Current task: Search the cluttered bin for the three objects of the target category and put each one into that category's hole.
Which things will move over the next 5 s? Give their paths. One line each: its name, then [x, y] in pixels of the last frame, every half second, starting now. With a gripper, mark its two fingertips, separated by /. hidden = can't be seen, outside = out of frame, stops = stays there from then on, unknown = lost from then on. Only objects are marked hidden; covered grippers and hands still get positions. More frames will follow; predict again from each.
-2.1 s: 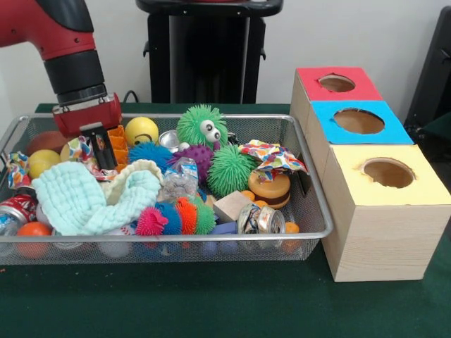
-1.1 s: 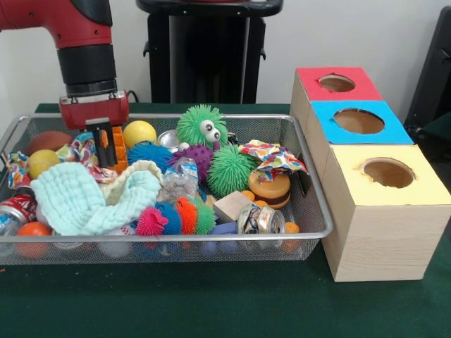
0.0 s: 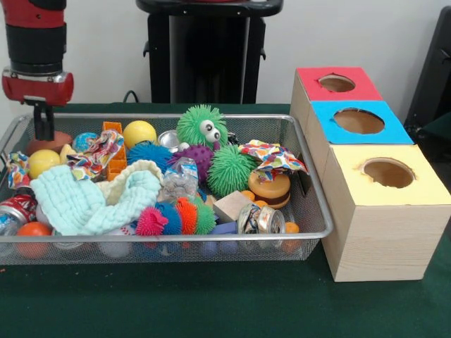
crumpled polka-dot paper: [18, 170] [18, 171] [16, 173] [20, 172] [29, 164] [31, 163] [30, 166] stops
gripper: [29, 142]/[29, 142] outside outside [18, 185]/[18, 185] [53, 173]/[53, 173] [64, 135]/[64, 135] [74, 131]/[74, 131] [79, 139]/[79, 139] [71, 138]/[71, 138] [59, 136]/[59, 136] [39, 138]/[39, 138]

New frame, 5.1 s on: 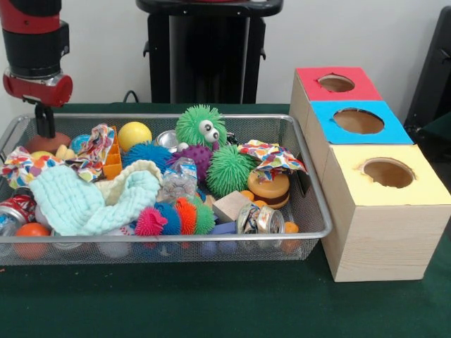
gripper: [44, 137]/[44, 137] [24, 142]/[24, 142] [29, 149]/[29, 149] [38, 153]/[38, 153] [41, 155]/[41, 155] [43, 153]/[43, 153] [66, 151]/[66, 151] [79, 155]/[58, 150] [78, 155]/[57, 151] [77, 165]/[56, 160] [71, 169]/[62, 167]

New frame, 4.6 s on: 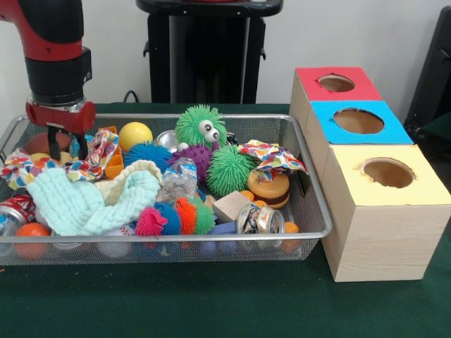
crumpled polka-dot paper: [95, 156] [95, 157] [95, 158] [95, 158] [95, 158] [95, 158] [95, 158] [95, 158] [95, 158] [96, 162] [93, 167]
gripper: [76, 167]/[55, 163] [62, 172]/[62, 172] [56, 180]/[56, 180] [45, 144]/[45, 144] [18, 80]/[18, 80] [13, 77]/[13, 77] [28, 109]/[28, 109] [51, 137]/[51, 137] [70, 154]/[70, 154] [93, 170]/[71, 166] [90, 181]/[72, 174]

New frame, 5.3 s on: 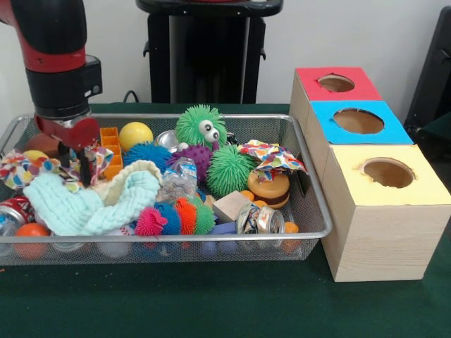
crumpled polka-dot paper: [85, 167] [79, 177] [79, 177] [88, 173] [105, 158] [121, 138] [148, 127] [184, 123] [216, 124] [221, 124] [203, 130]
silver toy robot: hidden hidden hidden hidden [98, 166] [113, 149] [143, 140] [182, 135] [217, 134] [219, 136] [194, 148]
orange plastic block: [111, 153] [111, 153] [111, 153] [116, 151] [125, 149] [124, 154] [118, 159] [113, 160] stops
gripper: [82, 183]/[66, 175] [67, 196]/[55, 187] [66, 196]/[54, 188] [70, 191]/[60, 182] [103, 170]/[94, 159] [108, 150]/[100, 141] [138, 139]/[131, 130] [173, 137]/[168, 127] [208, 136]/[204, 127] [215, 136]/[211, 126] [190, 137]/[187, 126]

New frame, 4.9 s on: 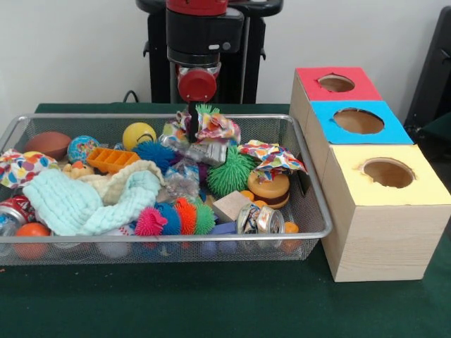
crumpled polka-dot paper: [204, 128] [204, 138] [210, 143] [233, 187] stops
gripper: [192, 138]/[189, 127] [189, 137]/[186, 126] [161, 125]/[158, 113] [108, 106]/[107, 95] [71, 108]/[72, 97] [74, 127]/[73, 115] [86, 148]/[84, 137] [96, 165]/[93, 154] [79, 176]/[76, 165] [68, 181]/[66, 170] [69, 189]/[67, 178]

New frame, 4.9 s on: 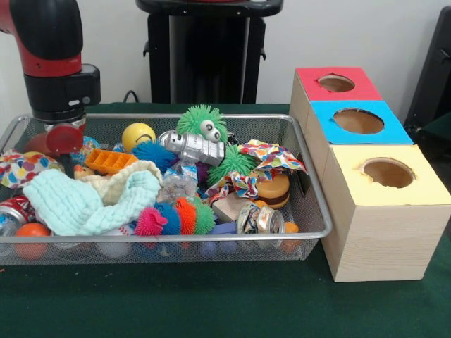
gripper: [69, 188]/[67, 177] [69, 192]/[68, 186] [85, 196]/[85, 196] [84, 195]/[84, 195] [71, 152]/[71, 152] [54, 81]/[54, 81] [36, 84]/[36, 84] [36, 113]/[36, 113] [71, 137]/[71, 137] [96, 154]/[96, 154] [99, 162]/[99, 162]

